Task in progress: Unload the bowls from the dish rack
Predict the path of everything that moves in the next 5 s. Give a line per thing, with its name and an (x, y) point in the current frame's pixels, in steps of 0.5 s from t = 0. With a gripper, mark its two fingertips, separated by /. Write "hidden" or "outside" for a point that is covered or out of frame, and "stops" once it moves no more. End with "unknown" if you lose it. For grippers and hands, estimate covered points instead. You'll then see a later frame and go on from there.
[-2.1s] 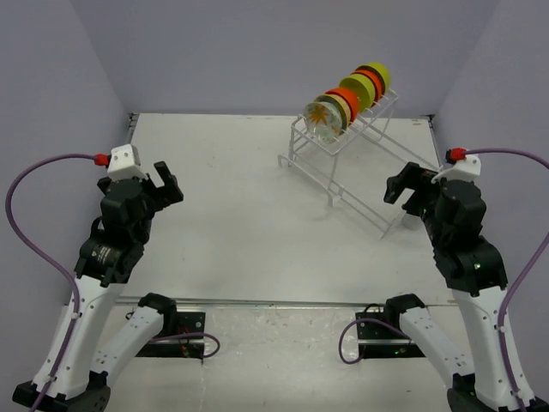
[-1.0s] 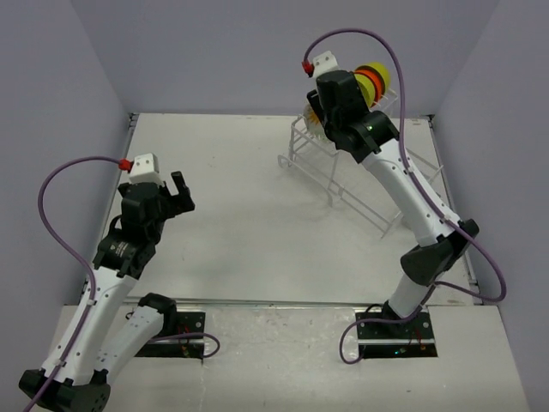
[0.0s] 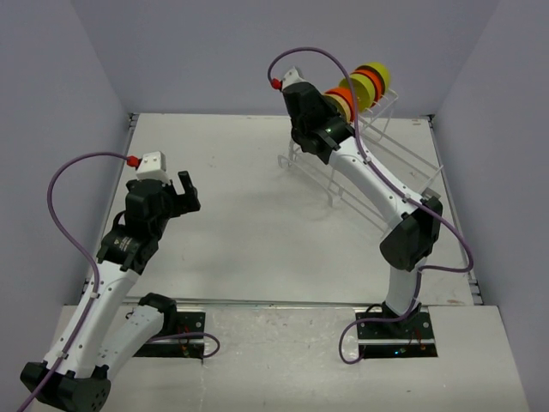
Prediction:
bowl with orange flower pattern: hidden hidden (322, 113) (304, 116) (264, 146) (255, 170) (257, 171) (252, 167) (217, 178) (209, 183) (209, 183)
robot's left gripper: (162, 195)/(195, 190) (161, 195)/(194, 189) (161, 194)/(194, 189) (163, 194)/(196, 190) (219, 146)/(248, 149) (224, 150)/(246, 151) (236, 157)/(246, 158) (228, 159)/(228, 159) (197, 186)/(198, 185) (185, 198)/(207, 183) (185, 173)/(215, 163)
robot's right gripper: (332, 109)/(334, 107) (332, 108)/(333, 107) (328, 99)/(328, 98) (323, 95)/(324, 94) (282, 140)/(282, 140) (275, 161)/(276, 161) (276, 161)/(277, 161) (274, 163)/(303, 155) (305, 163)/(336, 155) (321, 141)/(353, 131) (335, 105)/(349, 96)

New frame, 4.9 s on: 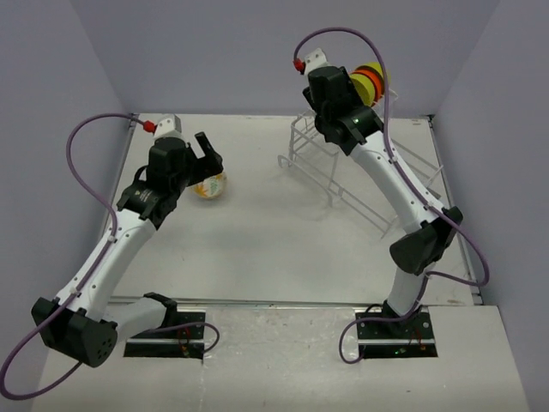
blue patterned bowl with yellow centre: hidden hidden (333, 105) (324, 100) (285, 139) (273, 151) (210, 163) (210, 176) (210, 181) stops
robot's left gripper: (190, 169)/(220, 158) (176, 182)/(208, 174) (177, 184)/(209, 176) (190, 171)/(221, 165) (240, 144)/(268, 148) (257, 150)/(257, 150) (192, 169)/(192, 169) (197, 187)/(197, 186) (197, 187)/(201, 185) (175, 168)/(201, 155) (174, 172)/(204, 167)
robot's right gripper: (335, 105)/(353, 95) (342, 100)/(344, 98) (345, 94)/(345, 94) (338, 93)/(339, 93) (304, 130)/(305, 130) (292, 146)/(292, 146) (297, 150)/(330, 144) (307, 165)/(339, 160) (313, 167)/(346, 161) (330, 139)/(366, 131) (345, 101)/(367, 91)

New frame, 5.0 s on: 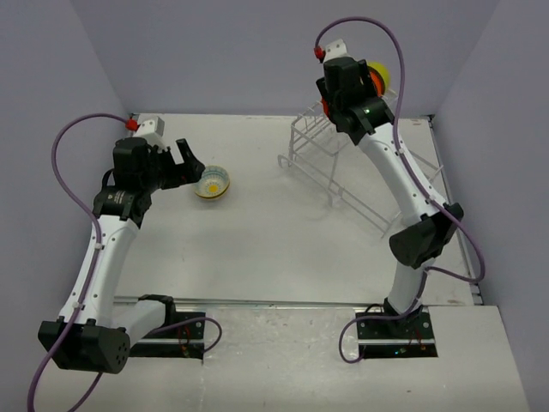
orange bowl: (341, 106) hidden hidden (321, 114) (300, 144) (288, 164) (281, 190) (277, 202) (272, 214) (270, 219) (270, 219)
robot's left gripper: (174, 171)/(203, 166) (178, 175)/(207, 171) (180, 176)/(210, 173) (220, 165)/(249, 171) (256, 142)/(283, 155) (264, 149)/(265, 150) (264, 208)/(264, 208) (259, 219)/(260, 219) (240, 213)/(268, 216) (209, 176)/(242, 177) (189, 204)/(223, 207)
robot's right gripper: (345, 101)/(369, 91) (352, 99)/(356, 96) (356, 98)/(357, 97) (363, 93)/(365, 92) (313, 146)/(314, 146) (292, 157)/(306, 153) (336, 157)/(370, 154) (336, 170)/(369, 166) (337, 169)/(370, 165) (350, 119)/(382, 113) (361, 93)/(378, 85)

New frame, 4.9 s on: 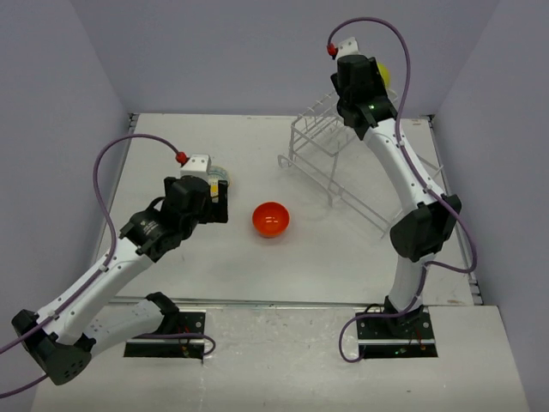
lime green bowl: hidden hidden hidden hidden hidden hidden hidden (283, 160) (278, 168) (244, 199) (216, 224)
robot's left gripper: (189, 201)/(223, 203) (184, 206)/(218, 208) (182, 206)/(215, 208) (181, 204)/(215, 205) (184, 200)/(218, 201) (194, 190)/(227, 192) (221, 159)/(252, 165) (256, 145)/(274, 150) (264, 161)/(266, 161) (219, 197)/(221, 197) (199, 226)/(201, 225)
robot's right gripper: (360, 95)/(380, 87) (364, 82)/(374, 77) (372, 84)/(374, 83) (373, 85)/(374, 85) (370, 89)/(371, 88) (367, 85)/(368, 84) (337, 118)/(339, 118) (300, 162)/(301, 161) (295, 164)/(297, 164) (295, 175)/(326, 169) (319, 171)/(350, 168)

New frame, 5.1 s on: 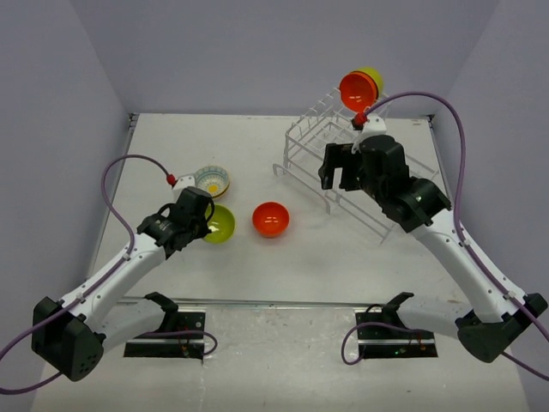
lime green bowl: (216, 224) (218, 236) (226, 230) (223, 232) stops
orange bowl: (359, 91) (359, 91) (359, 91) (359, 91) hidden hidden (359, 91) (359, 91) (359, 91) (357, 89) (349, 84)
robot's left gripper: (198, 226)/(201, 226) (200, 241)/(202, 240) (211, 235)/(213, 234) (185, 227)/(215, 218) (159, 204)/(193, 198) (164, 205)/(198, 201) stops
robot's right gripper: (321, 171)/(352, 167) (327, 169)/(359, 165) (330, 149)/(362, 147) (351, 94)/(387, 92) (356, 86)/(377, 79) (364, 81)/(374, 77) (372, 81)/(376, 80) (368, 82)/(373, 80) (370, 83)/(371, 83) (371, 83)/(371, 83) (367, 73)/(367, 73)

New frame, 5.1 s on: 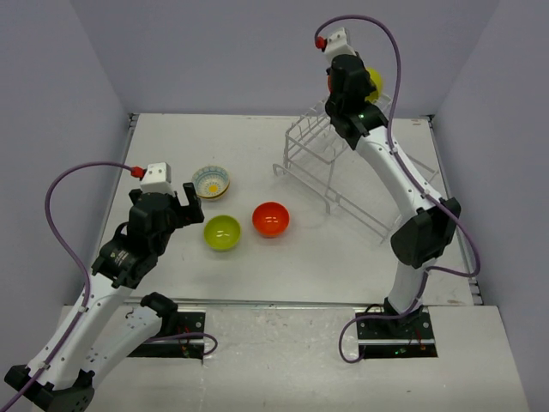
orange bowl: (347, 82) (306, 125) (277, 201) (273, 212) (272, 218) stops
lime green bowl: (365, 86) (365, 86) (365, 86) (365, 86) (365, 86) (365, 86) (365, 86) (365, 86) (365, 86) (347, 86) (325, 87)
robot's right gripper: (367, 73)/(367, 73) (327, 118)/(327, 118) (295, 199)/(295, 199) (291, 214)/(291, 214) (278, 208)/(296, 204) (336, 105)/(373, 102) (352, 88)/(380, 74) (366, 84)/(387, 74) (382, 81)/(384, 80) (386, 77)/(388, 76) (402, 65)/(404, 65)

